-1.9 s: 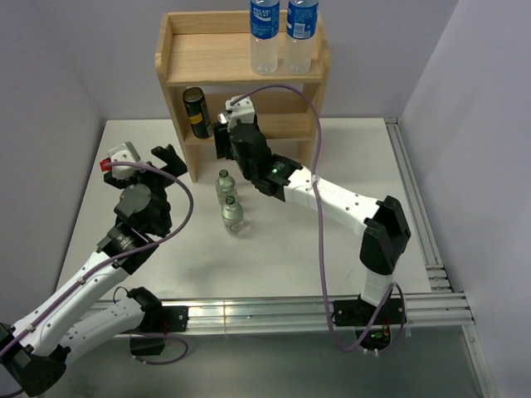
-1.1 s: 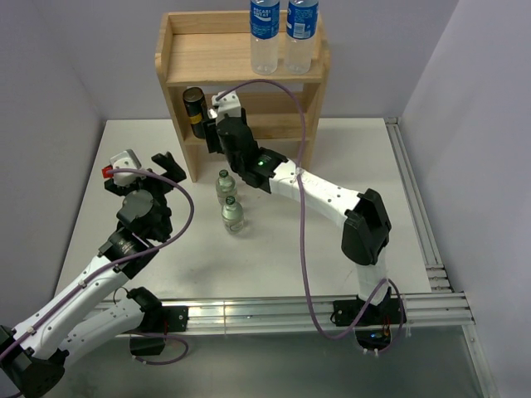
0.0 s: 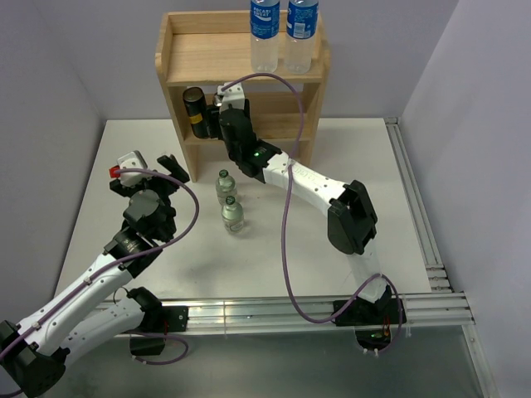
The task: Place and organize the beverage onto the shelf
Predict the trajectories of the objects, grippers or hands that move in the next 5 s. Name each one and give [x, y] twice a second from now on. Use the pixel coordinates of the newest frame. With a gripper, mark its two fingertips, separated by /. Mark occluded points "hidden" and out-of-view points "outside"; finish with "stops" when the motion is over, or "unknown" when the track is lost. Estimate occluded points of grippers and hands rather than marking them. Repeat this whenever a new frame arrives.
clear glass bottle with green cap: [233, 215] [233, 215] [233, 215] [233, 215] [233, 215] [233, 215] [233, 215] [233, 215] [234, 215] [237, 214] [250, 204]
robot's left gripper: [141, 170]/[172, 156] [141, 172]/[172, 157] [142, 172]/[172, 157] [141, 172]/[172, 158] [145, 172]/[177, 159] [149, 172]/[180, 159] [151, 172]/[182, 160] stops
robot's right gripper: [215, 117]/[235, 114] [214, 113]/[236, 111] [218, 123]/[242, 120] [226, 135]/[250, 132] [222, 202]/[252, 195] [224, 237]/[251, 229] [224, 225]/[251, 219] [221, 214]/[247, 209] [225, 214]/[248, 210] [227, 211]/[246, 208] [240, 211]/[260, 207]

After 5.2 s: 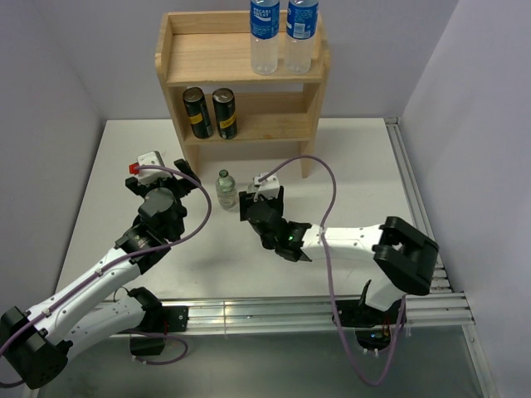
clear glass bottle with green cap: [258, 199] [273, 161] [288, 124] [292, 120] [297, 113] [297, 108] stops
robot's right gripper: [244, 198]/[266, 195] [259, 158]/[283, 156] [276, 122]/[300, 123] [284, 124]/[307, 125] [288, 119]/[310, 121] [286, 114]/[308, 117] [288, 111]/[309, 114] [282, 107]/[310, 113] [282, 106]/[310, 112] [284, 108]/[312, 114] [289, 131]/[320, 140]

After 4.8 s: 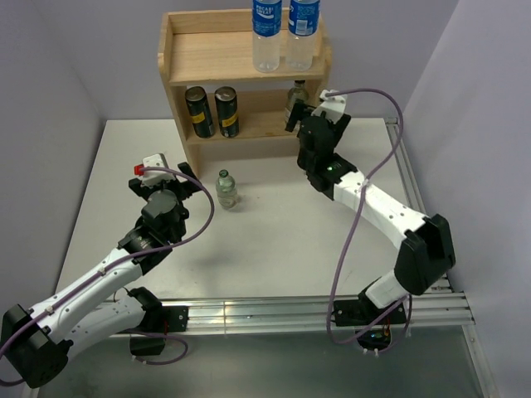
clear glass bottle with green cap: [226, 189] [226, 189] [226, 189] [226, 189] [226, 189] [229, 188] [233, 188] [245, 175] [264, 133] [275, 107] [274, 108]
robot's left gripper: [156, 175]/[188, 165] [155, 175]/[186, 165] [151, 177]/[181, 164] [138, 182]/[165, 164] [132, 186]/[159, 166] [133, 186]/[159, 166] [133, 186]/[160, 166] [137, 184]/[164, 166] stops
robot's right gripper: [299, 113]/[328, 122] [233, 190]/[263, 189] [219, 206]/[247, 202] [220, 194]/[246, 192] [214, 193]/[240, 191] [221, 190]/[241, 189] [224, 190]/[243, 189] [237, 181]/[258, 179] [252, 139]/[275, 139] [263, 109]/[287, 112] [264, 119]/[286, 120]

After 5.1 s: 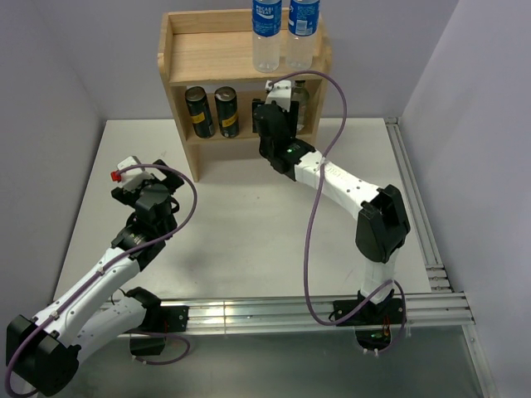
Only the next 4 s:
robot's right gripper: [265, 114]/[288, 116] [263, 115]/[285, 117] [263, 113]/[284, 115] [262, 113]/[284, 115] [260, 110]/[286, 114] [260, 110]/[286, 114] [262, 111]/[289, 117] [255, 146]/[282, 149] [256, 191]/[289, 191]

